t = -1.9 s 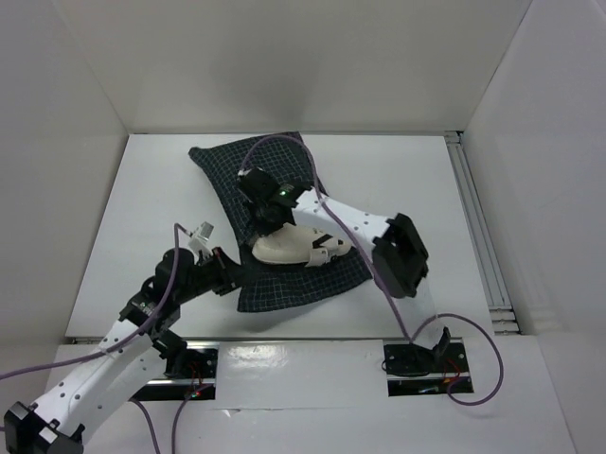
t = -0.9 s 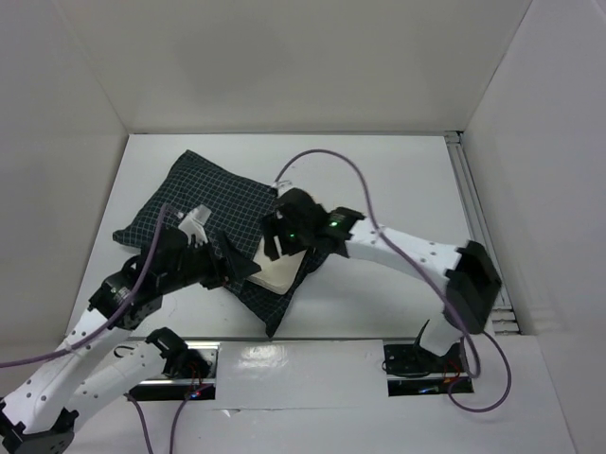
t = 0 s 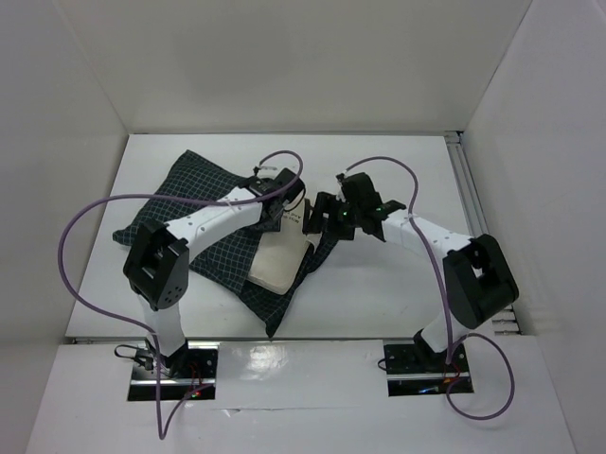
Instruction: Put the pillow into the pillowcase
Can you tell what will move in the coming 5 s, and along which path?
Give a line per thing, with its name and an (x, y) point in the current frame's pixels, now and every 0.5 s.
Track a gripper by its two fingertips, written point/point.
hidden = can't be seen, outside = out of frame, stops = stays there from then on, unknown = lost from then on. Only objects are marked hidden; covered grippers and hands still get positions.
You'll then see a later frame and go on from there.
cream pillow: (230, 230) (227, 228) (240, 216) (247, 224) (262, 273) (250, 248) (246, 238) (246, 237) (250, 217) (249, 203) (243, 196)
dark checked pillowcase: (223, 234) (221, 233) (243, 233) (250, 233) (260, 276) (246, 250) (241, 240) (241, 239) (252, 227) (251, 216) (240, 208)
robot's left gripper: (243, 226)/(262, 227) (253, 219)/(253, 219) (269, 197)/(269, 197) (296, 235)/(296, 235) (301, 241)/(301, 241) (295, 228)/(295, 228) (290, 252)/(321, 263) (292, 259)/(308, 269) (289, 221)/(289, 221) (284, 200)/(284, 200) (279, 186)/(279, 186)
robot's right gripper: (303, 231)/(325, 236) (291, 245)/(292, 245) (279, 239)/(279, 239) (313, 235)/(313, 235) (327, 233)/(327, 233) (315, 254)/(315, 254) (344, 239)/(369, 248) (357, 259)/(384, 270) (332, 245)/(354, 252) (291, 212)/(306, 217) (275, 201)/(289, 206)

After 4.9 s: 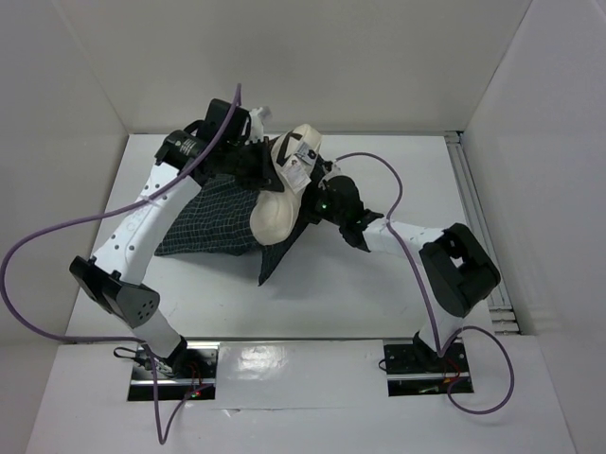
cream pillow: (244, 197) (237, 191) stops
robot's left gripper: (282, 188)/(282, 188) (267, 177)/(267, 177) (263, 174)/(263, 174) (261, 173)/(261, 173) (260, 174)/(260, 174) (260, 177)/(260, 177) stops
robot's right gripper: (275, 204)/(290, 209) (282, 191)/(295, 196) (273, 183)/(284, 187) (277, 185)/(278, 185) (281, 180)/(281, 180) (281, 178)/(281, 178) (309, 179)/(309, 179) (297, 184)/(302, 186) (291, 186)/(299, 189) (294, 190)/(300, 192) (300, 199)/(310, 205)

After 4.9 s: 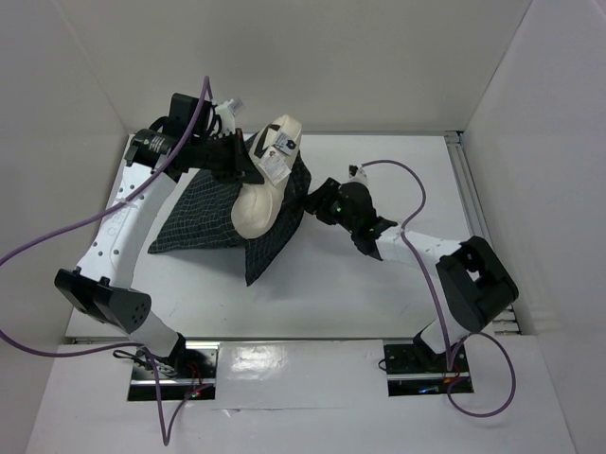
cream pillow: (233, 191) (233, 191) (234, 192) (234, 192) (234, 194) (241, 203) (258, 214) (267, 216) (273, 219) (277, 222) (279, 223)
dark checked pillowcase: (234, 206) (234, 206) (234, 206) (233, 206) (234, 207) (244, 215) (262, 224) (265, 225) (274, 229) (283, 235) (288, 236)
robot's left gripper: (261, 179)/(261, 179) (262, 180)/(262, 180) (262, 181)/(262, 181) (262, 181)/(262, 181) (262, 185)/(262, 185) (271, 215)/(271, 215) (292, 243)/(292, 243) (305, 194)/(331, 198) (333, 209)/(333, 209) (327, 227)/(327, 227) (332, 228)/(332, 228)
robot's right gripper: (300, 199)/(309, 205) (295, 193)/(303, 198) (296, 193)/(301, 196) (296, 198)/(301, 201) (292, 194)/(295, 195) (327, 205)/(327, 205) (340, 211)/(340, 211) (351, 206)/(351, 206) (353, 211)/(353, 211) (357, 216)/(357, 216) (349, 210)/(349, 210)

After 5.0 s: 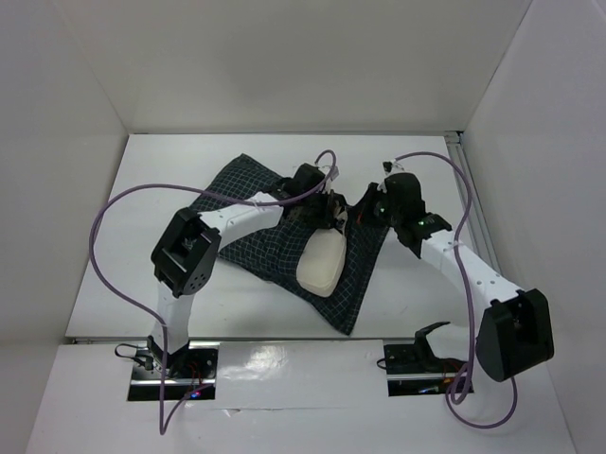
cream pillow: (279, 223) (277, 224) (267, 225) (261, 224) (260, 218) (258, 204) (256, 193) (257, 193) (257, 190) (259, 178) (260, 165)
dark checked pillowcase: (288, 236) (288, 238) (280, 237) (275, 234) (275, 227) (273, 214) (271, 203) (271, 203) (272, 202) (276, 185) (279, 170)
robot's left gripper: (332, 228)/(332, 228) (340, 228)/(340, 228) (322, 233)/(329, 233) (289, 247)/(314, 252) (291, 276)/(318, 285) (297, 254)/(297, 254) (300, 240)/(300, 240) (301, 240)/(301, 240) (302, 234)/(302, 234) (314, 211)/(314, 211) (303, 200)/(303, 200)
robot's right gripper: (348, 211)/(348, 211) (359, 230)/(359, 230) (343, 237)/(343, 237) (343, 233)/(343, 233) (341, 224)/(341, 224) (334, 215)/(356, 217) (339, 225)/(357, 232) (331, 218)/(342, 223) (336, 219)/(336, 219) (320, 207)/(320, 207) (311, 217)/(311, 217)

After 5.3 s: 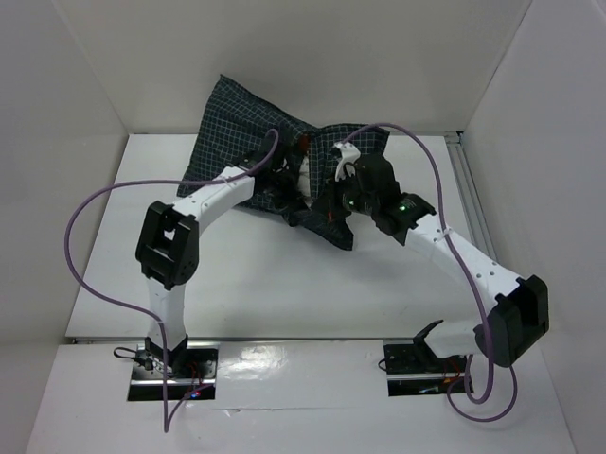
cream pillow: (260, 157) (299, 208) (303, 205) (302, 205) (299, 203) (295, 197) stops
dark checked pillowcase: (279, 163) (313, 214) (316, 212) (315, 211) (311, 206) (307, 198) stops
robot's left gripper: (307, 209)/(307, 209) (293, 192)/(314, 186) (226, 209)/(252, 196) (243, 219)/(244, 218) (251, 240)/(251, 240) (197, 256)/(220, 235) (191, 259)/(211, 237) (209, 236)/(209, 236) (205, 230)/(205, 230) (189, 191)/(189, 191) (196, 244)/(216, 224)
robot's right gripper: (312, 207)/(312, 207) (342, 204)/(342, 204) (333, 210)/(360, 214) (334, 285)/(363, 292) (348, 266)/(348, 266) (368, 224)/(397, 237) (373, 244)/(399, 260) (379, 248)/(404, 265) (389, 254)/(389, 254) (418, 203)/(418, 203) (392, 229)/(419, 245)

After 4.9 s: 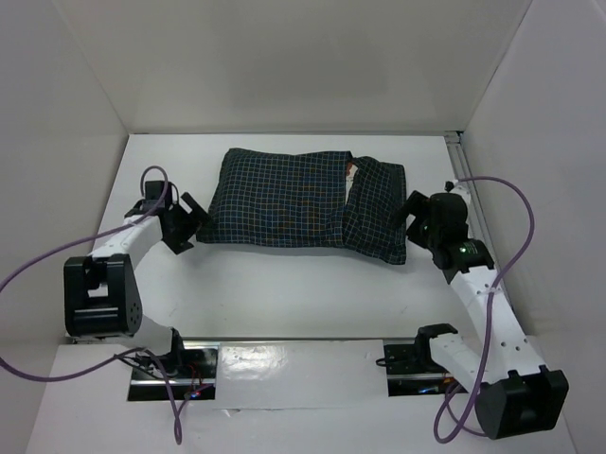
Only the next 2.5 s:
cream pillow: (294, 199) (294, 199) (294, 198) (298, 215) (287, 220) (281, 222)
dark checked pillowcase: (307, 201) (307, 201) (308, 199) (306, 214) (294, 220) (286, 222)
robot's left gripper: (192, 244)/(212, 223) (213, 230)/(213, 230) (210, 225)/(210, 225) (180, 174)/(180, 174) (192, 182)/(193, 179) (191, 186)/(214, 172)
robot's right gripper: (394, 218)/(421, 234) (393, 248)/(418, 267) (396, 243)/(396, 243) (440, 190)/(440, 190) (420, 179)/(431, 186) (414, 173)/(442, 192)

